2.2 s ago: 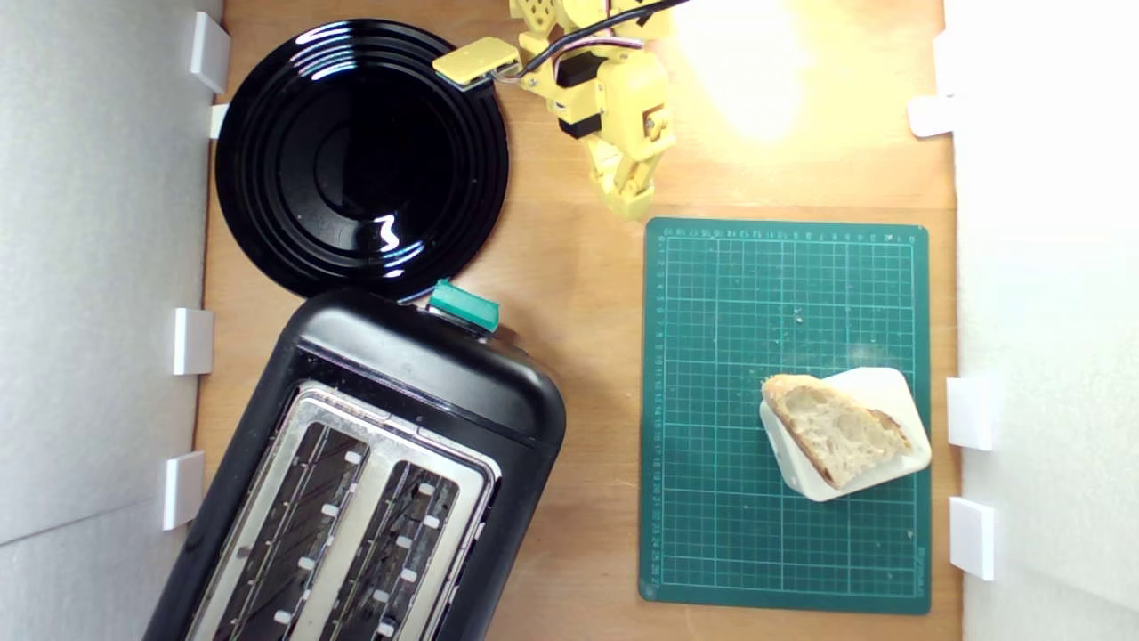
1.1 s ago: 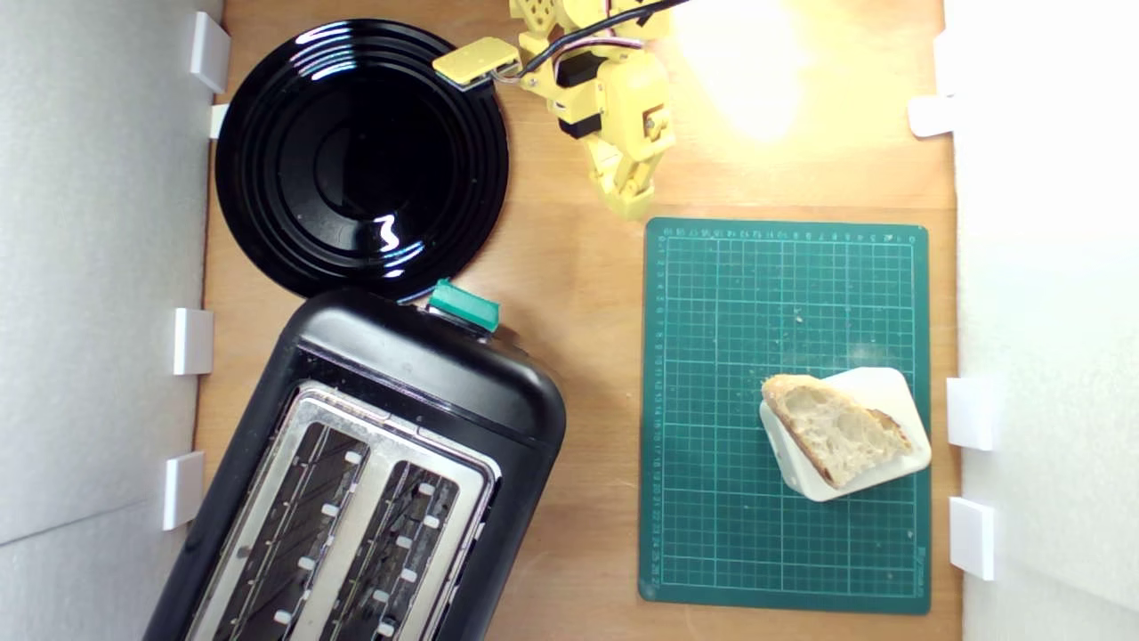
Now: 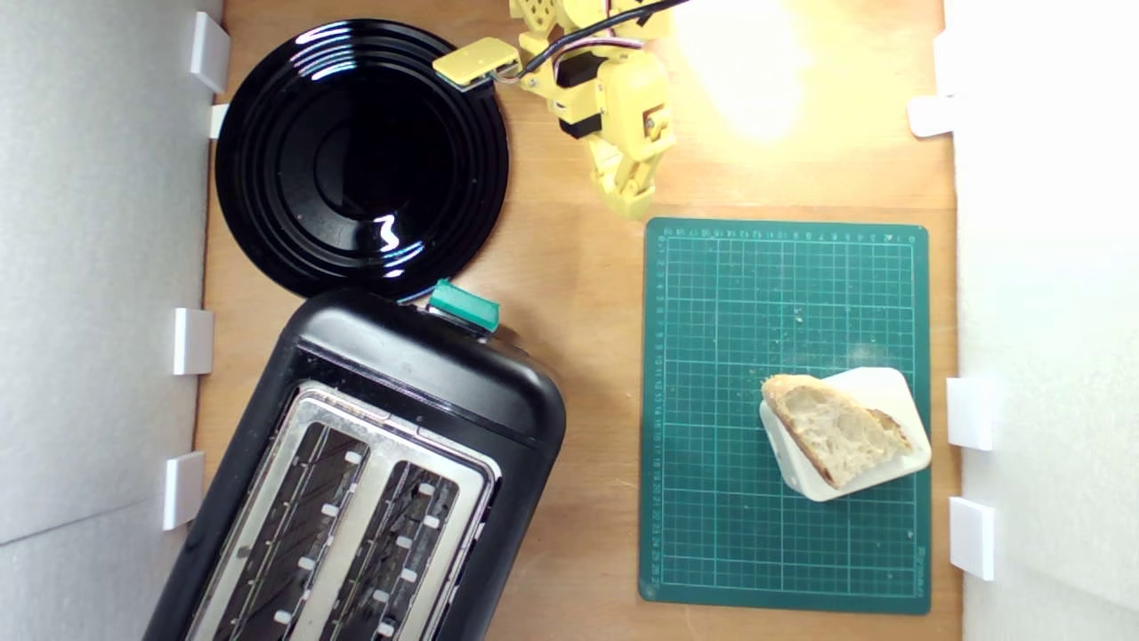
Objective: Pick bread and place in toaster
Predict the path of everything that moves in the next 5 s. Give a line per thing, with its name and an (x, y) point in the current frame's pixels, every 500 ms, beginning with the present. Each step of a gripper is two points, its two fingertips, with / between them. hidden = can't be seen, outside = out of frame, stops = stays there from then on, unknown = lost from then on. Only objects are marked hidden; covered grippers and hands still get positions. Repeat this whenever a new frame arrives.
yellow robot gripper: (626, 212)/(637, 215) (631, 225)/(642, 229) (631, 244)/(644, 247) (645, 267)/(658, 272) (687, 277)/(700, 282) (706, 298)/(724, 306) (703, 307)/(742, 327) (721, 328)/(774, 351) (734, 350)/(788, 374) (744, 372)/(797, 395) (758, 381)/(816, 401)

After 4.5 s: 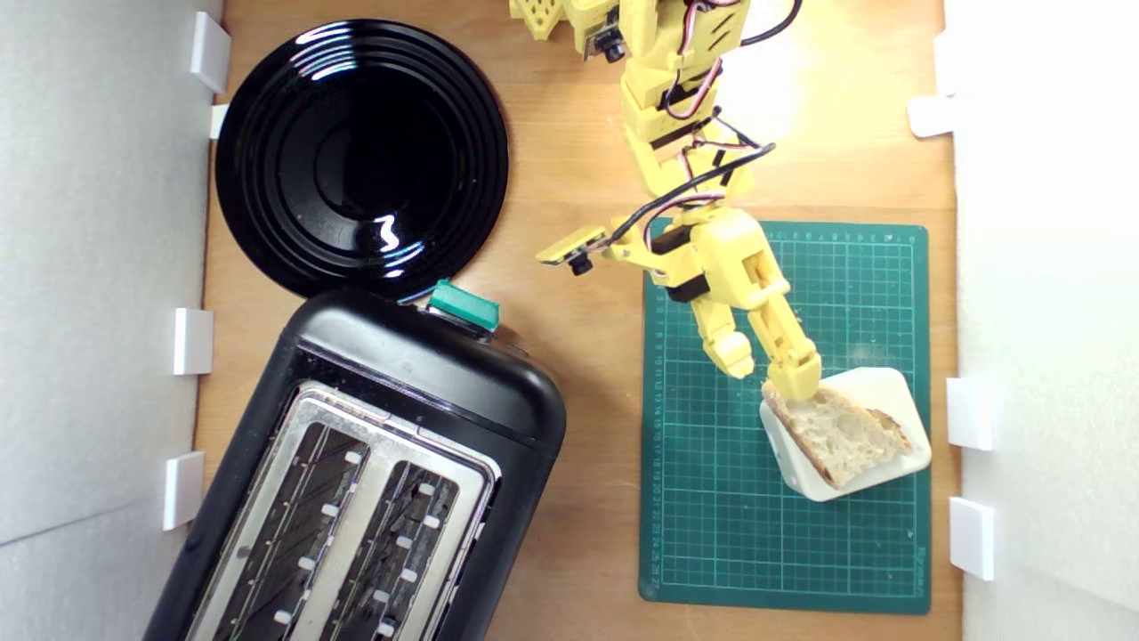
slice of bread: (835, 429) (835, 429) (835, 429) (841, 430) (851, 433) (866, 443) (892, 459) (851, 435) (811, 411) (708, 374) (587, 362)
yellow robot gripper: (744, 372)/(797, 395) (758, 381)/(816, 401) (772, 390)/(834, 407) (782, 394)/(833, 408) (788, 394)/(819, 406) (800, 401)/(832, 413) (819, 413)/(854, 426) (773, 377)/(820, 387) (728, 340)/(786, 348) (631, 289)/(700, 296) (526, 277)/(606, 291)

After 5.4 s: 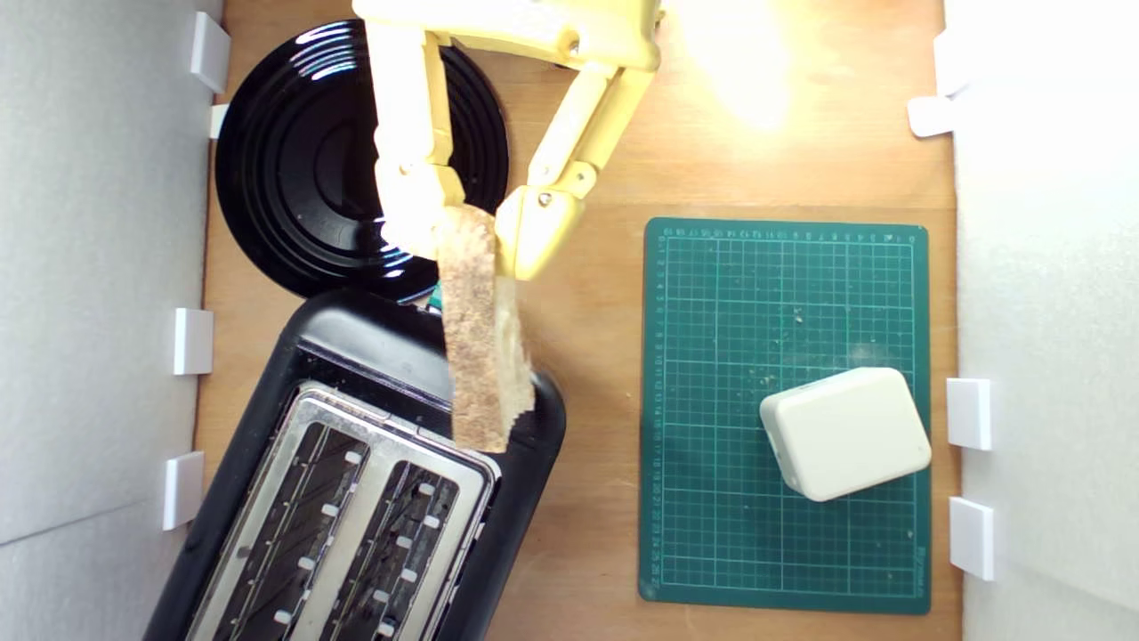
slice of bread: (484, 335) (398, 342) (316, 358) (285, 381) (287, 406) (292, 426) (290, 449) (292, 469) (298, 497) (301, 504) (313, 493)
yellow robot gripper: (432, 251)/(513, 271) (356, 263)/(426, 290) (283, 277)/(345, 310) (252, 302)/(311, 340) (249, 333)/(308, 376) (251, 356)/(308, 397) (251, 379)/(308, 422) (257, 408)/(311, 448) (268, 442)/(316, 483) (271, 451)/(327, 496) (267, 445)/(370, 522)

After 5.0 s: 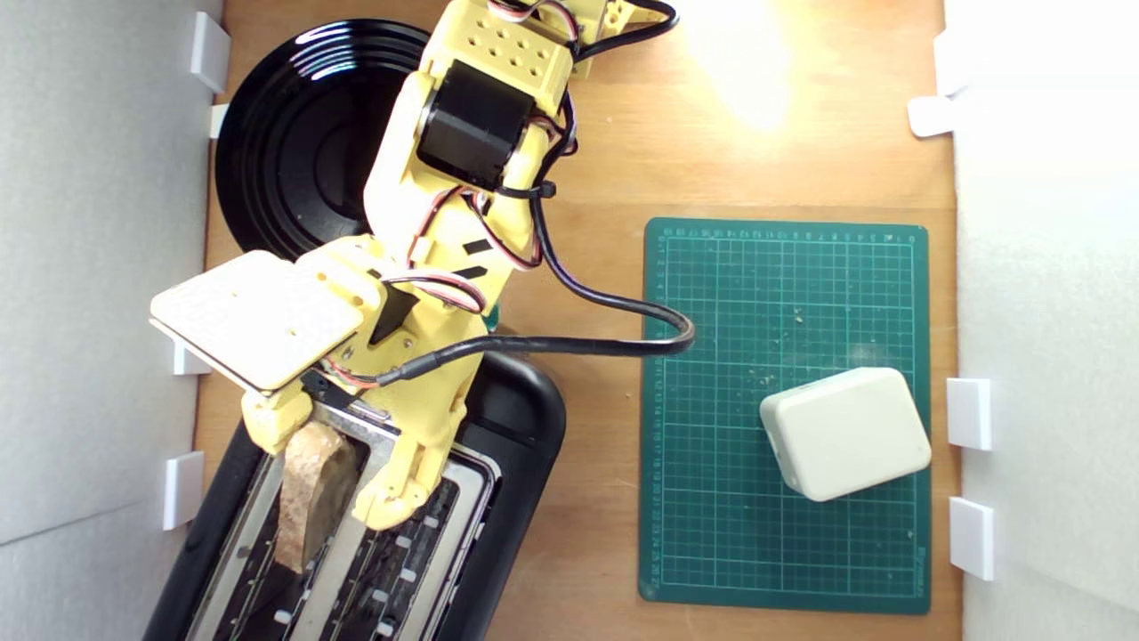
yellow robot gripper: (267, 445)/(370, 522) (235, 353)/(422, 422) (694, 376)/(854, 367) (788, 349)/(849, 372) (707, 306)/(723, 313) (673, 250)/(686, 256) (661, 214)/(672, 219) (651, 214)/(662, 219) (626, 219)/(637, 224) stops

